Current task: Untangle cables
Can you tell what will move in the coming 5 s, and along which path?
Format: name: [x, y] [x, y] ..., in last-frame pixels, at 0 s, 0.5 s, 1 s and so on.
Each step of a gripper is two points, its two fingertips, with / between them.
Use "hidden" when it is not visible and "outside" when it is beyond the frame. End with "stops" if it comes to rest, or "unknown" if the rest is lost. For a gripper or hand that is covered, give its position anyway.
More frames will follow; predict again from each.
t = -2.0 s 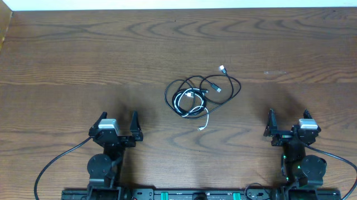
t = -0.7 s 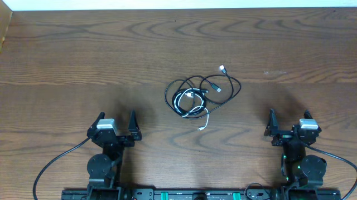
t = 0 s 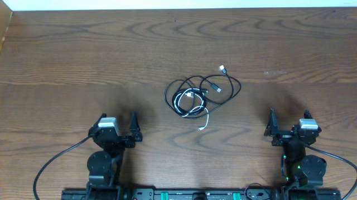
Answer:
black cable: [200, 96] [200, 96] [200, 96] [200, 96] [200, 96] [200, 96] [200, 96] [200, 96] [200, 96] [201, 96] [209, 85]
white cable: [192, 104] [192, 104] [192, 104] [192, 104] [192, 104] [192, 104] [192, 104] [192, 104] [192, 104] [191, 106] [200, 86]
robot's left gripper: [106, 114]/[135, 113] [108, 99]/[138, 100] [114, 85]/[143, 84] [136, 86]/[164, 88] [144, 91]/[168, 86] [152, 101]/[173, 94] [162, 106]/[175, 100] [170, 109]/[184, 104] [170, 109]/[181, 105] [174, 106]/[175, 105] [180, 89]/[181, 89]

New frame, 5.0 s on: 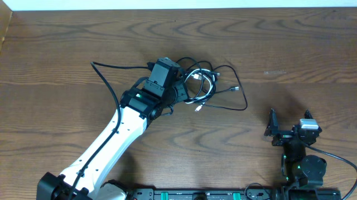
black cable: [209, 85] [209, 85] [208, 84] [208, 85] [209, 86] [209, 87] [211, 88] [215, 90] [217, 93] [216, 95] [211, 95]
white cable: [200, 86] [199, 85] [197, 85] [197, 84] [200, 85] [199, 86] [201, 87] [203, 89] [202, 95] [199, 99] [192, 100]
robot's left gripper: [180, 89]/[181, 89] [180, 89]/[181, 89] [179, 92]/[180, 91] [180, 96]/[181, 95] [186, 99]/[186, 98] [185, 100]/[186, 99] [186, 101]/[186, 100] [191, 104]/[192, 103] [189, 97]/[190, 96] [181, 90]/[181, 90] [178, 89]/[179, 89]
robot's right gripper: [272, 110]/[304, 112] [272, 110]/[304, 112] [266, 110]/[275, 114] [260, 112]/[262, 117] [232, 122]/[236, 123] [211, 110]/[216, 108] [198, 101]/[202, 100] [204, 98]/[205, 99] [208, 106]/[208, 106] [211, 112]/[211, 112] [217, 99]/[220, 100]

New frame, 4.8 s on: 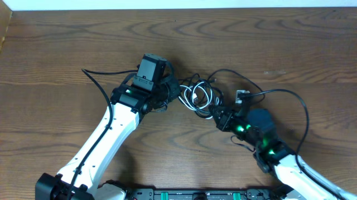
black cable: [215, 95] [204, 95] [203, 97] [202, 99] [201, 101] stops
white cable: [198, 98] [184, 104] [185, 105] [185, 106] [186, 107] stops
robot's left gripper: [177, 89]/[178, 88] [180, 90]/[181, 90] [191, 85]/[194, 84] [171, 98]/[182, 92] [155, 105]/[168, 88] [170, 94]/[174, 84] [172, 93]/[176, 81] [166, 95]/[179, 81] [138, 107]/[158, 98] [145, 118]/[163, 109] [158, 120]/[170, 114]
robot's right gripper: [210, 107]/[211, 107] [219, 98]/[223, 99] [212, 103]/[220, 105] [211, 105]/[220, 107] [213, 110]/[222, 112] [215, 111]/[224, 113] [216, 111]/[225, 113] [215, 111]/[225, 114] [216, 110]/[226, 114] [216, 111]/[227, 114] [217, 114]/[228, 118]

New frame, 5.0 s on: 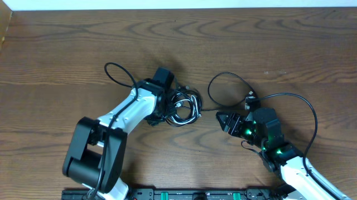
black cable: [200, 102] [199, 102] [206, 99] [212, 99] [218, 98] [220, 98] [221, 98] [222, 98] [223, 99] stops
white cable: [185, 109] [184, 109] [191, 108] [198, 108] [204, 106] [206, 106] [206, 106] [206, 107] [209, 107] [212, 106] [215, 106]
robot's left gripper: [158, 120]/[170, 114] [166, 118]/[167, 118] [177, 109]/[178, 109] [188, 106]/[189, 106] [203, 96]/[204, 96] [206, 97]/[206, 97] [208, 95]/[208, 95] [210, 96]/[210, 96] [210, 96]/[211, 96] [209, 95]/[210, 95] [192, 96]/[197, 94]
robot's right gripper: [217, 114]/[228, 118] [215, 117]/[225, 121] [211, 121]/[219, 125] [211, 117]/[218, 120] [210, 115]/[217, 117] [207, 111]/[215, 112] [201, 112]/[208, 112] [201, 107]/[207, 107] [199, 109]/[203, 109] [206, 106]/[206, 106] [215, 99]/[215, 99]

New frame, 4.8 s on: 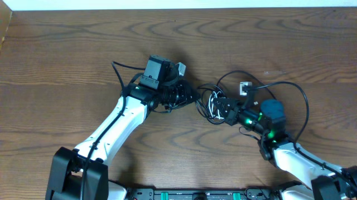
black cable: [225, 99] [221, 103] [219, 104] stops
white cable: [216, 105] [213, 108] [211, 109] [213, 109] [213, 111] [213, 111] [212, 111] stops
robot's left gripper: [197, 98]/[200, 96] [187, 99]/[203, 92] [187, 101]/[205, 95] [182, 105]/[204, 97] [181, 105]/[203, 97] [179, 108]/[202, 100] [169, 106]/[191, 96] [161, 104]/[182, 92] stops
robot's right gripper: [214, 100]/[214, 100] [215, 97]/[215, 97] [216, 94]/[216, 94] [227, 99]/[228, 99] [231, 109]/[237, 112] [244, 90]/[257, 95] [230, 96]/[242, 97] [201, 112]/[211, 110] [200, 106]/[210, 105] stops

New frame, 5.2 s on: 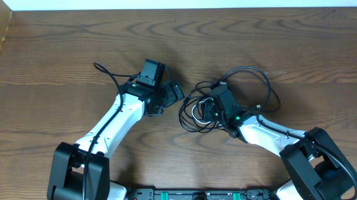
black cable: [219, 104] [218, 104] [218, 104] [217, 105] [223, 97] [226, 99] [226, 103] [225, 106] [225, 106] [225, 107] [220, 101]
white cable: [209, 112] [209, 112] [207, 111] [206, 111] [213, 104] [216, 107] [213, 112] [211, 109] [213, 109] [214, 109] [204, 98]
robot's left gripper: [161, 106]/[181, 94] [160, 107]/[181, 94] [160, 108]/[181, 95] [159, 110]/[180, 98] [159, 110]/[180, 98] [180, 94]/[199, 86] [190, 94]/[209, 94] [191, 88]/[202, 90] [190, 93]/[208, 91] [190, 95]/[212, 90] [170, 92]/[190, 77]
robot's right gripper: [202, 106]/[208, 106] [201, 107]/[206, 107] [200, 106]/[204, 106] [199, 105]/[199, 105] [210, 82]/[210, 82] [218, 86]/[218, 86] [215, 90]/[215, 90] [213, 94]/[213, 94] stops

